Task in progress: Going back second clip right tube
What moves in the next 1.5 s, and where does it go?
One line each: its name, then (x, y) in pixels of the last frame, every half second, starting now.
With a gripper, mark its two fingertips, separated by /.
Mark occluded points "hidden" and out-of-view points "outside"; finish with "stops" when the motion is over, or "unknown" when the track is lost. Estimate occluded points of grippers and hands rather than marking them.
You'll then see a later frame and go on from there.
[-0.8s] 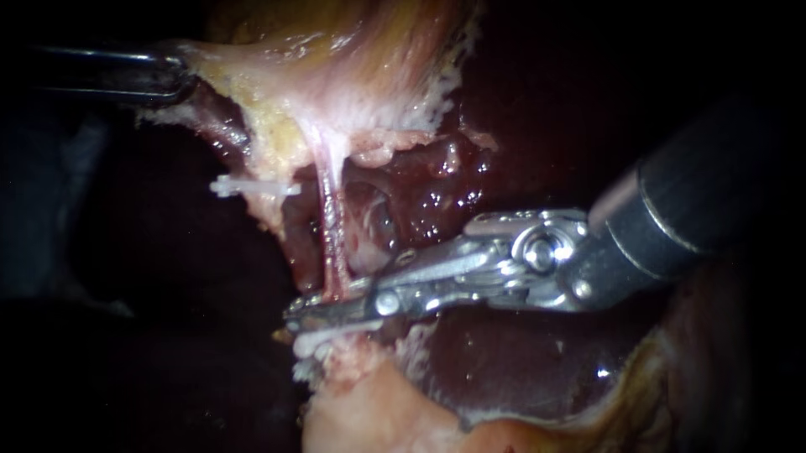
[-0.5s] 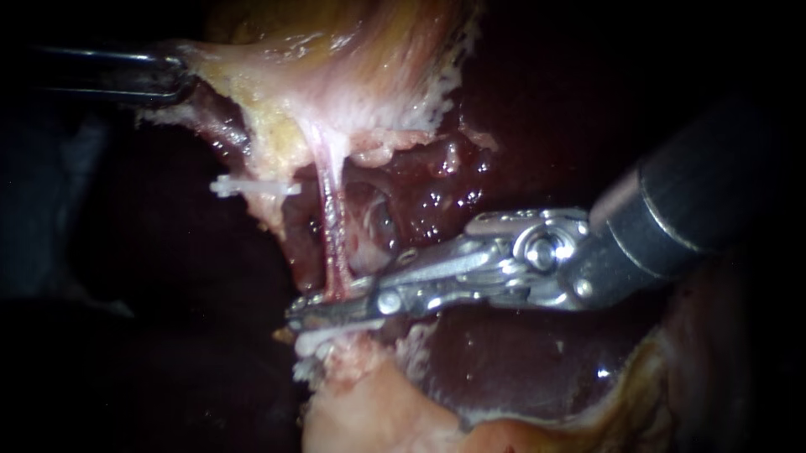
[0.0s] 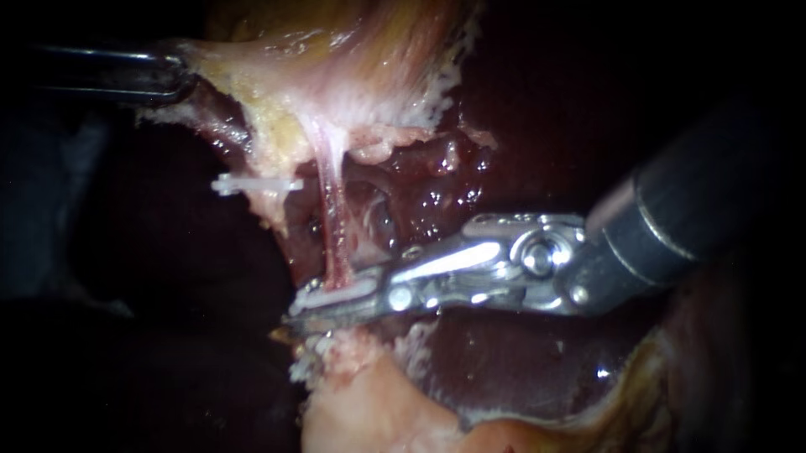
right gripper: (305, 287)/(286, 323) (361, 266)/(349, 318) (418, 246)/(413, 312) (463, 229)/(463, 307)

